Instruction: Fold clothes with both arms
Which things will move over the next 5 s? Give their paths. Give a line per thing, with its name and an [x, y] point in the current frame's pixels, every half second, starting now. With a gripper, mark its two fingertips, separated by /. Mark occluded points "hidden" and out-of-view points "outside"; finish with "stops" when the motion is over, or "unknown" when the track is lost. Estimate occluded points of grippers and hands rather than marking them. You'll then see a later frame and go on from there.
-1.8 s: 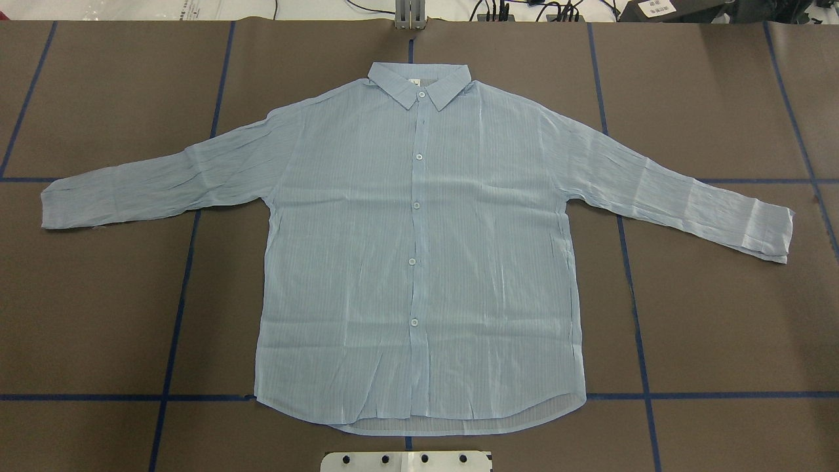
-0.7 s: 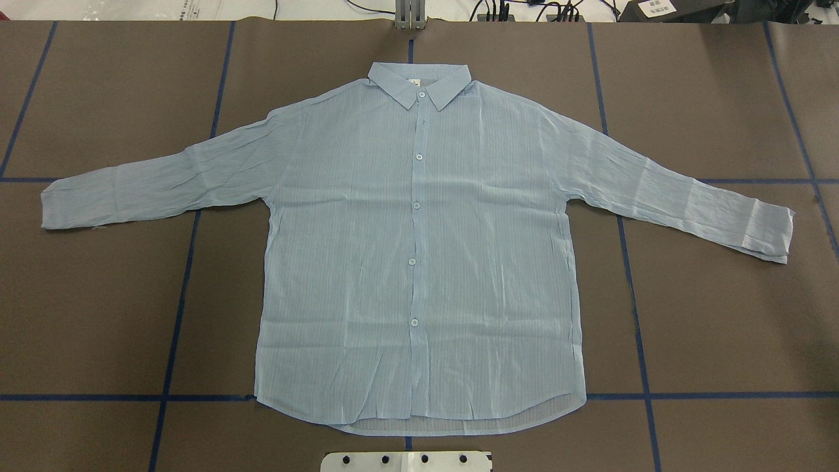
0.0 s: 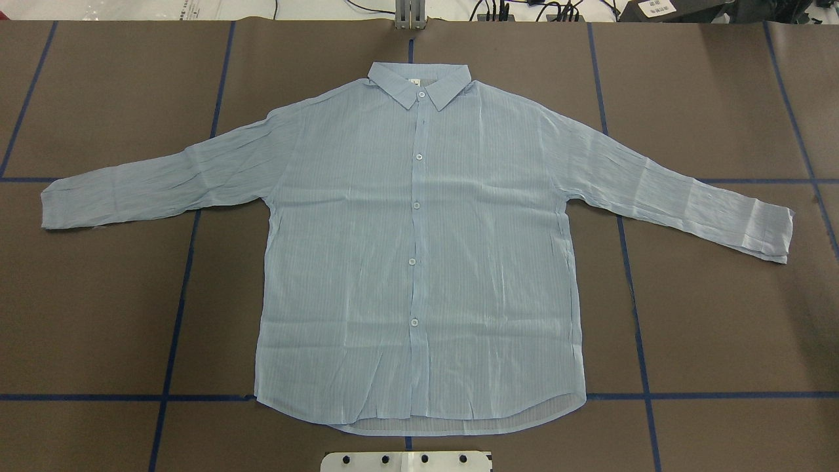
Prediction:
robot's right gripper: outside [804, 185]/outside [782, 209]/[813, 213] [773, 223]/[804, 226] [777, 225]/[793, 226] [780, 225]/[784, 225] [781, 224]/[784, 225] [777, 220]/[804, 221] [777, 218]/[799, 220] [779, 219]/[795, 221] [783, 219]/[788, 220]

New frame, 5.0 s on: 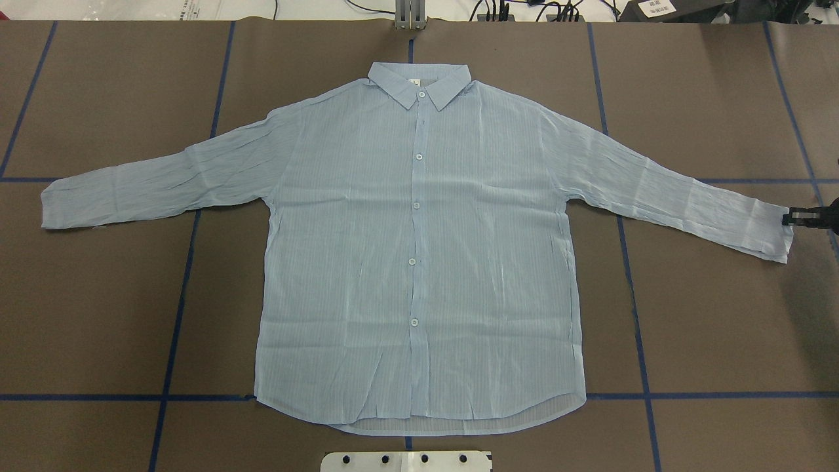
light blue button-up shirt: [419, 246] [419, 246] [419, 244] [411, 244] [400, 247] [395, 249] stops
robot's left gripper: outside outside outside outside outside outside outside outside outside outside outside/[14, 196]
robot's right gripper: [782, 219]/[789, 220] [779, 201]/[779, 201] [759, 141]/[759, 141] [607, 98]/[607, 98] [466, 116]/[466, 116] [363, 137]/[363, 137] [331, 150]/[335, 151] [323, 114]/[363, 127] [466, 52]/[518, 62] [651, 57]/[702, 56] [741, 84]/[792, 81]

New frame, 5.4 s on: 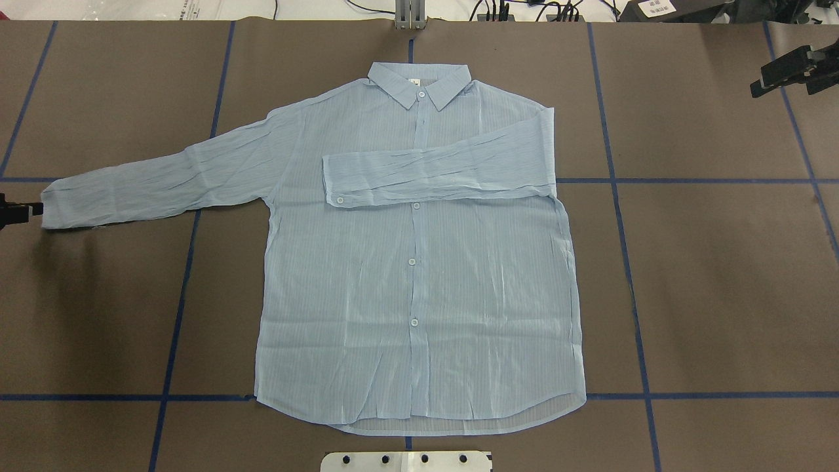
light blue button-up shirt: [393, 249] [393, 249] [393, 249] [393, 249] [393, 249] [393, 249] [393, 249] [395, 250] [401, 250] [411, 253] [418, 256]
robot's left gripper: [7, 200]/[43, 209] [28, 212]/[61, 222] [32, 217]/[64, 226] [36, 217]/[65, 225] [42, 216]/[67, 223] [42, 216]/[67, 224] [47, 218]/[64, 222] [63, 221]/[64, 221] [93, 164]/[94, 164] [231, 85]/[232, 85] [403, 116]/[403, 116]

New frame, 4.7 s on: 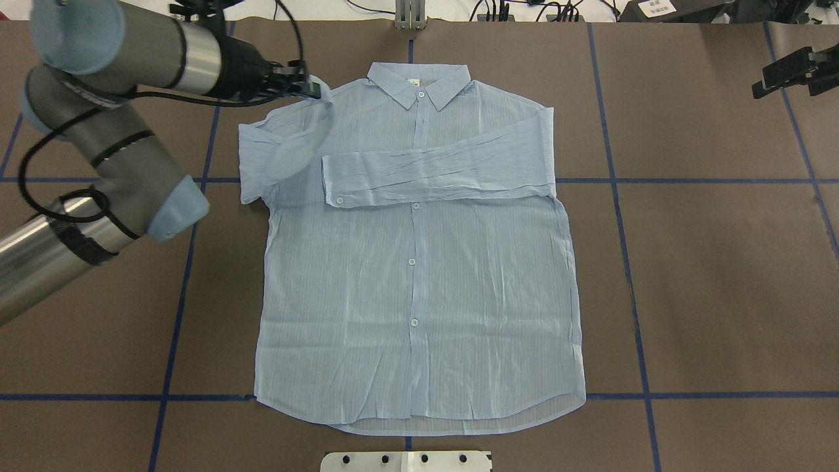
robot's left gripper: [316, 91]/[316, 91] [435, 145]/[435, 145] [478, 205]/[481, 205] [469, 212]/[508, 214] [394, 173]/[439, 185] [292, 132]/[331, 154] [262, 128]/[299, 152] stops
robot's right gripper: [755, 92]/[807, 90] [755, 92]/[807, 89] [753, 90]/[805, 88] [742, 90]/[795, 90] [626, 116]/[678, 121] [498, 130]/[548, 129] [438, 138]/[485, 132] [430, 180]/[474, 169] [443, 195]/[485, 180] [459, 196]/[499, 177] [539, 165]/[579, 137]

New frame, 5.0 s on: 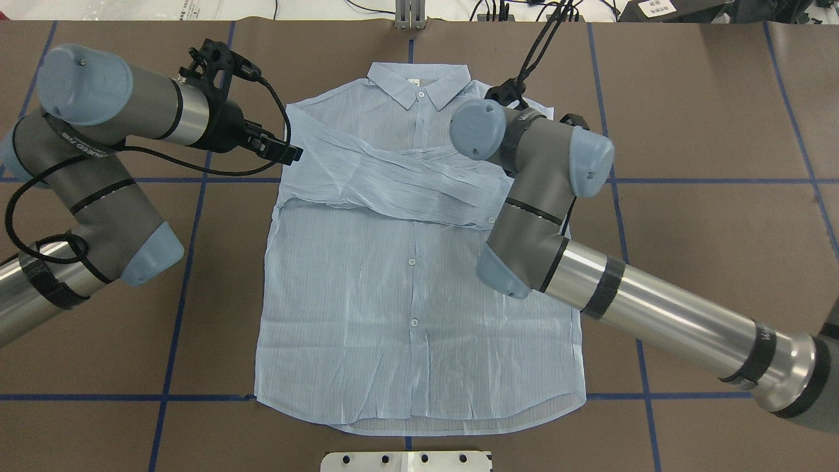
robot's left gripper: [262, 131]/[299, 154] [266, 130]/[304, 151] [246, 170]/[288, 182] [251, 254]/[300, 260] [270, 323]/[321, 325] [251, 359]/[302, 359] [236, 369]/[286, 370] [247, 381]/[279, 382] [250, 392]/[276, 393] [265, 392]/[266, 392] [270, 382]/[270, 382]
robot's right gripper: [536, 166]/[575, 139] [570, 143]/[618, 117] [586, 159]/[644, 150] [609, 190]/[667, 197] [628, 256]/[681, 265] [612, 281]/[664, 289] [609, 284]/[660, 292] [608, 285]/[659, 293] [607, 287]/[658, 295] [606, 291]/[658, 298] [600, 307]/[652, 316]

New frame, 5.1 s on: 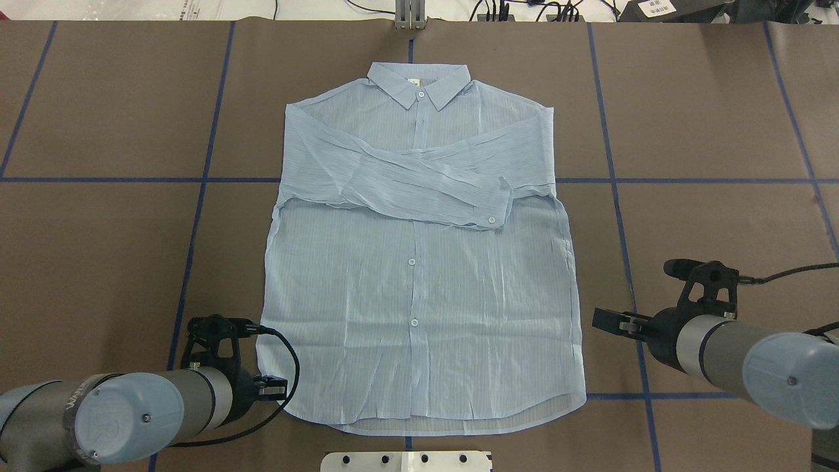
light blue button-up shirt: [421, 258] [421, 258] [421, 258] [421, 258] [421, 258] [421, 258] [422, 261] [432, 296] [437, 298] [435, 268] [431, 237]
robot's left gripper: [271, 381]/[271, 381] [271, 372]/[271, 372] [271, 371]/[271, 371] [271, 369]/[271, 369] [271, 368]/[271, 368] [270, 368]/[270, 368] [271, 369]/[272, 369] [252, 396]/[253, 396] [215, 384]/[215, 384] [275, 281]/[275, 281] [277, 196]/[277, 196]
robot's right gripper: [597, 316]/[648, 325] [586, 351]/[633, 359] [582, 368]/[619, 373] [565, 372]/[592, 375] [563, 382]/[589, 384] [569, 386]/[581, 387] [577, 388]/[577, 388] [619, 417]/[620, 417] [648, 396]/[648, 396] [617, 297]/[618, 297] [590, 181]/[590, 181]

